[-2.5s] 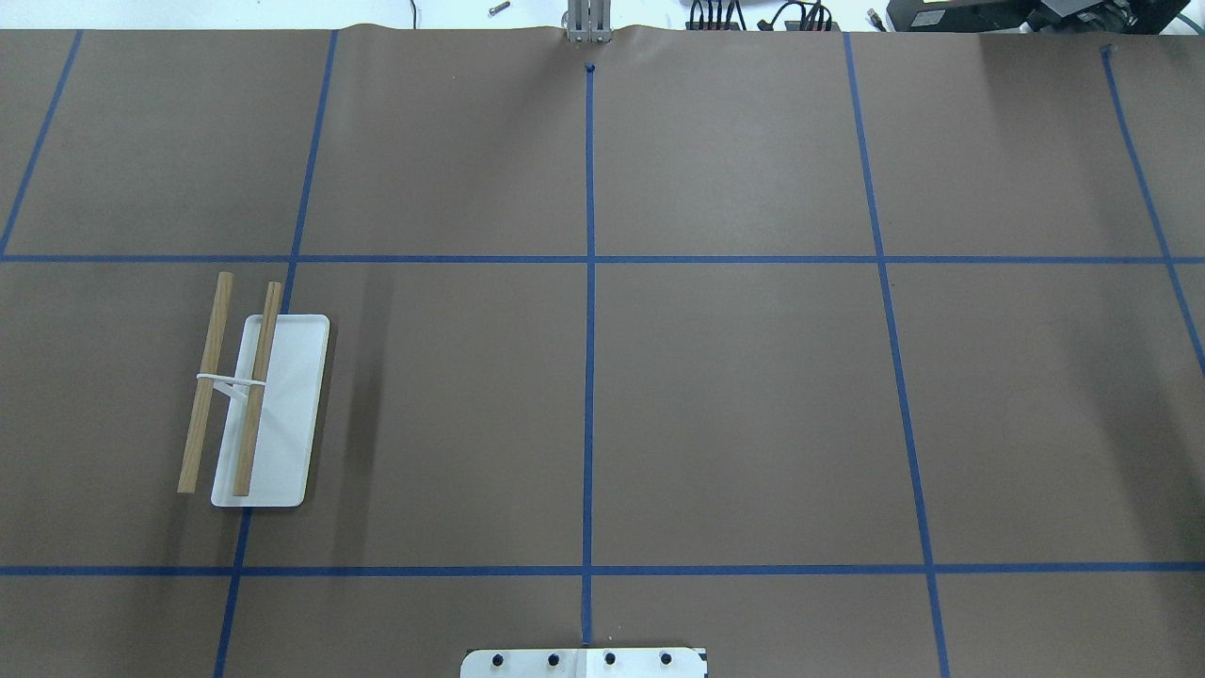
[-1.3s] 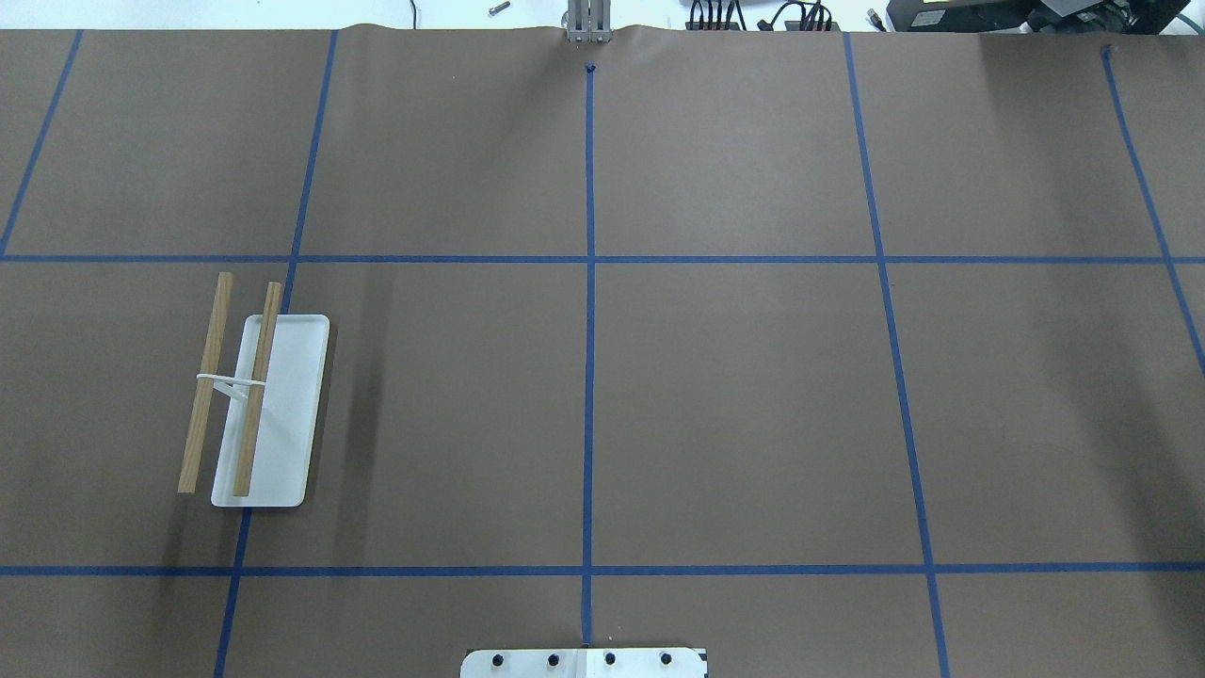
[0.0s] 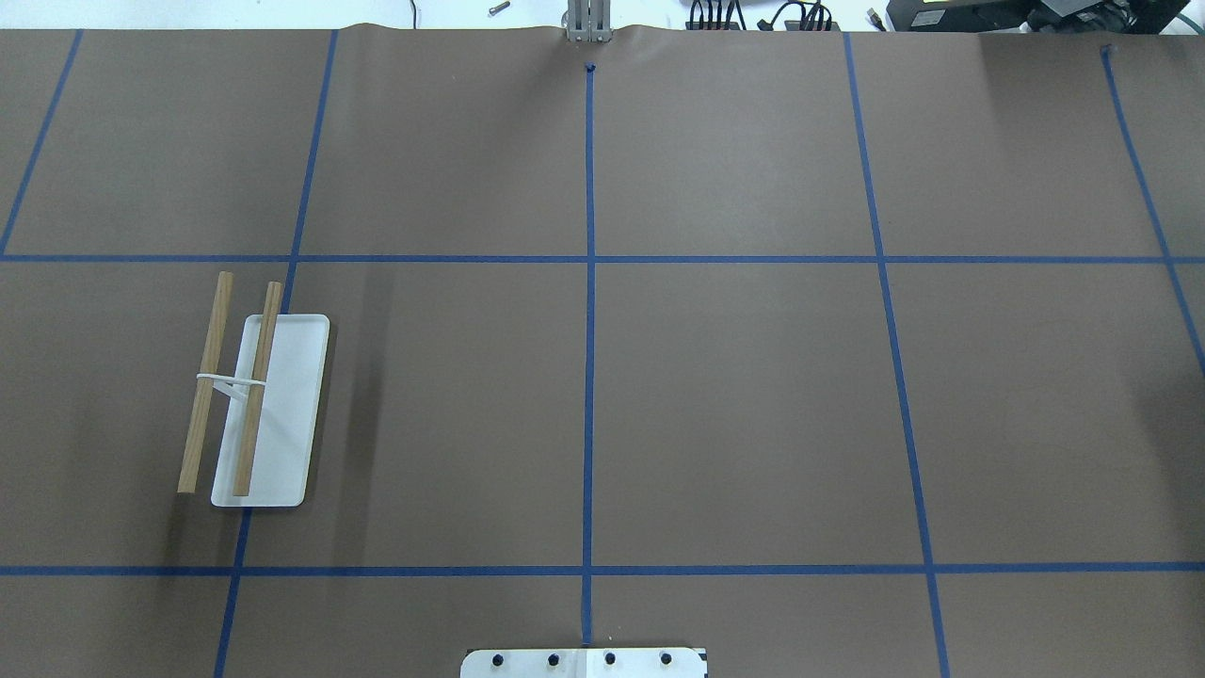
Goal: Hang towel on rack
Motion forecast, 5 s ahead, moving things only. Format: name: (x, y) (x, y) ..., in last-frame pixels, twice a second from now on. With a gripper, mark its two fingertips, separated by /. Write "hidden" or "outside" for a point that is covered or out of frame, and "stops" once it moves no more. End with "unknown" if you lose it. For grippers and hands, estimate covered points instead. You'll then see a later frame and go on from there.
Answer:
blue towel: hidden hidden hidden hidden hidden hidden hidden (1198, 347) (1162, 311) (1081, 243) (947, 206)
robot's left gripper: outside outside outside outside outside outside outside outside outside outside outside/(16, 137)
robot's right gripper: outside outside (1196, 379)/outside (1186, 392)/outside (1194, 387)/outside (1203, 379)/(1203, 378) (1203, 365)/(1203, 365) outside outside (1113, 172)/(1113, 171) (979, 137)/(980, 137)

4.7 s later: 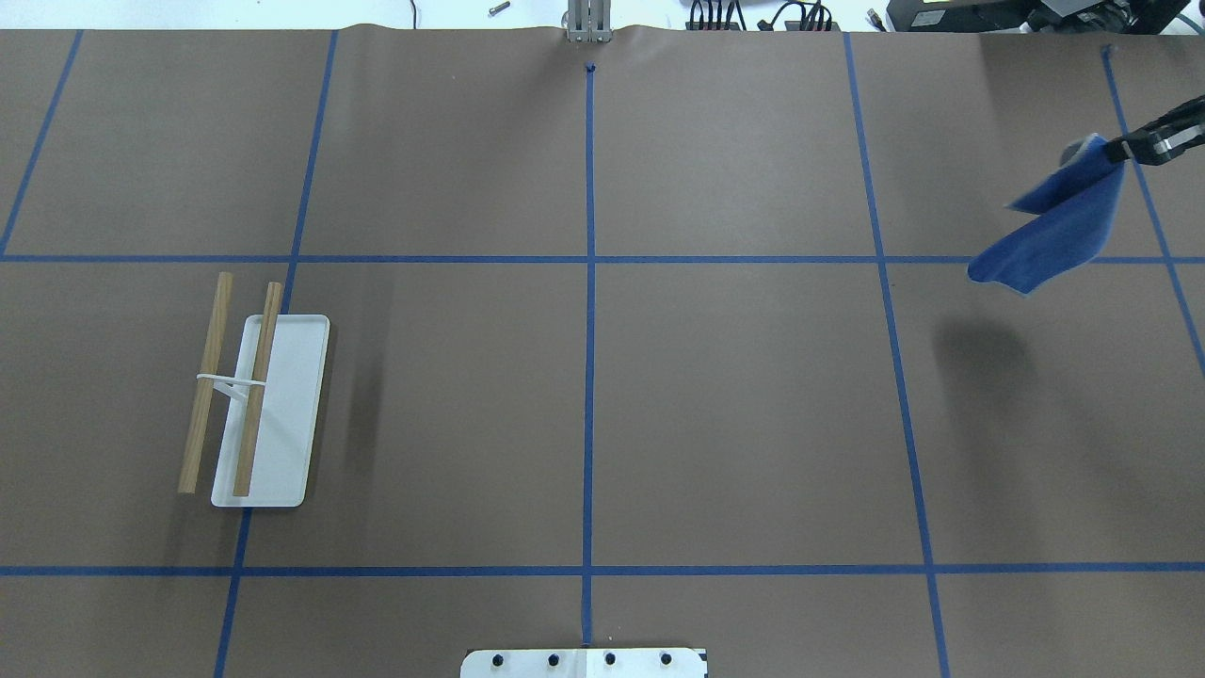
blue towel: (1054, 222) (897, 209) (751, 243) (646, 282) (572, 306) (535, 318) stops
robot's left gripper: outside (16, 158)/(69, 125) (174, 163)/(221, 109) (322, 207)/(370, 149) (419, 250)/(466, 188) (455, 271)/(500, 204) (472, 280)/(515, 210) (478, 279)/(520, 208) (491, 272)/(524, 215) (495, 270)/(525, 217) (509, 252)/(519, 234)
robot's right gripper: (1078, 159)/(1078, 159) (924, 138)/(925, 137) (759, 182)/(759, 182) (639, 235)/(640, 235) (548, 253)/(549, 253) (531, 252)/(532, 251) (525, 243)/(526, 242) (527, 254)/(528, 254) (523, 255)/(523, 254) stops

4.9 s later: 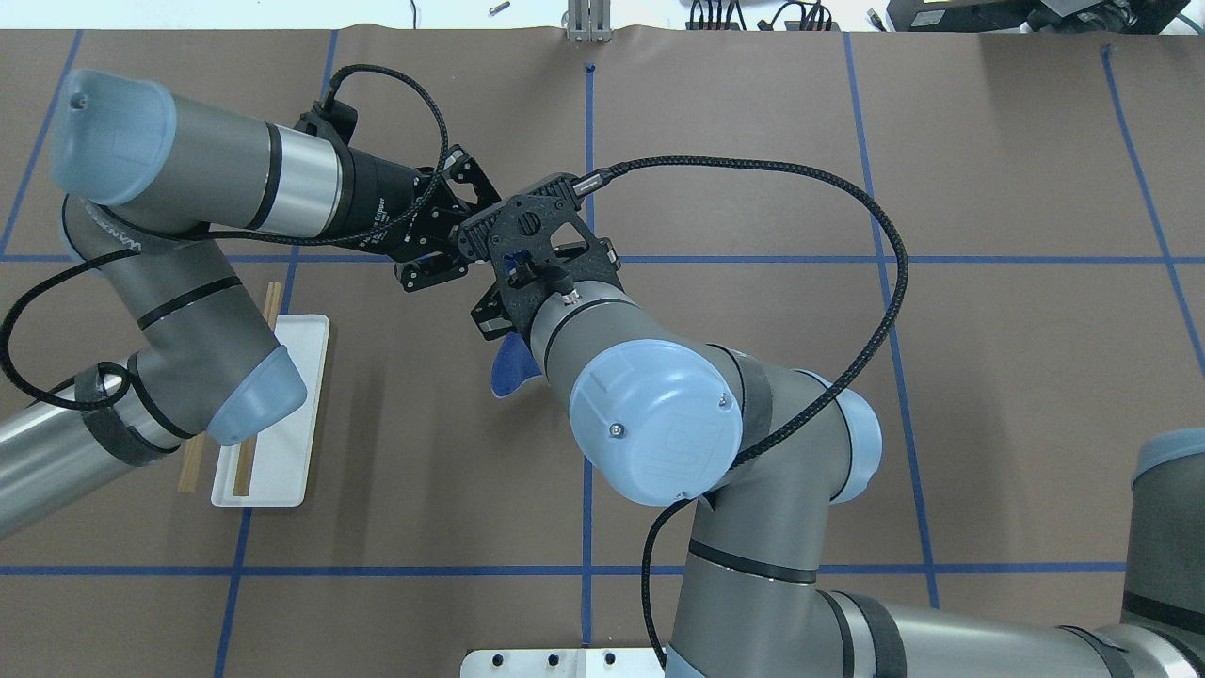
blue towel: (527, 318) (531, 318) (530, 312) (491, 310) (394, 326) (312, 332) (267, 330) (244, 326) (264, 328) stops
robot's left gripper: (507, 255)/(521, 231) (511, 244)/(512, 243) (508, 243)/(509, 242) (461, 253)/(461, 252) (352, 270)/(353, 269) (230, 280)/(230, 279) (149, 303)/(150, 303) (73, 290)/(73, 289) (25, 293)/(50, 275) outside outside
robot's right gripper: (521, 262)/(521, 261) (523, 263)/(524, 262) (511, 266)/(542, 251) (602, 239)/(679, 209) (738, 186)/(810, 166) (868, 167)/(942, 144) (945, 166)/(1018, 134) (967, 165)/(1039, 132) (991, 168)/(1063, 138) (1097, 179)/(1167, 153) outside

